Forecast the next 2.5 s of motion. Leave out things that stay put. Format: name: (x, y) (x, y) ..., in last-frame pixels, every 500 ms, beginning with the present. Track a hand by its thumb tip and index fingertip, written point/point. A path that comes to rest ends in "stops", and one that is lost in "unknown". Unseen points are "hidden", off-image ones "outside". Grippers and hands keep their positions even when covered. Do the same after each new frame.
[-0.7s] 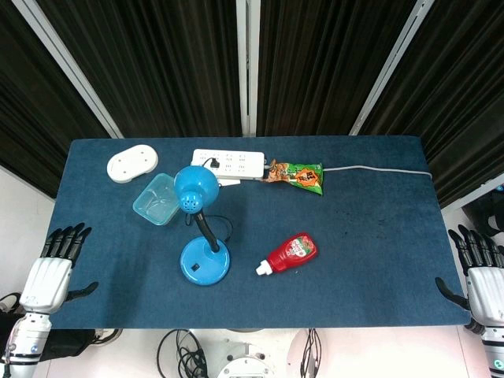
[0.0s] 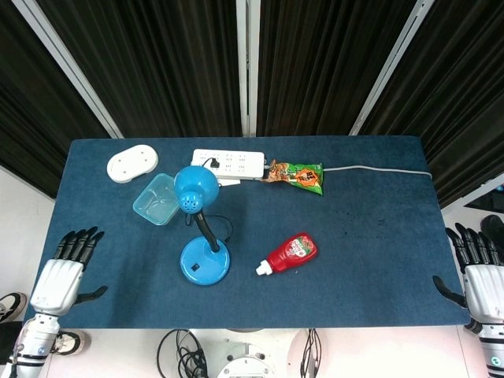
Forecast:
left robot hand: (106, 287)/(103, 232) (150, 298)/(164, 259) (174, 301)/(198, 266) (173, 299)/(198, 267) stops
right robot hand: (434, 277)/(446, 229) (437, 277)/(450, 229) (443, 278)/(459, 230) stops

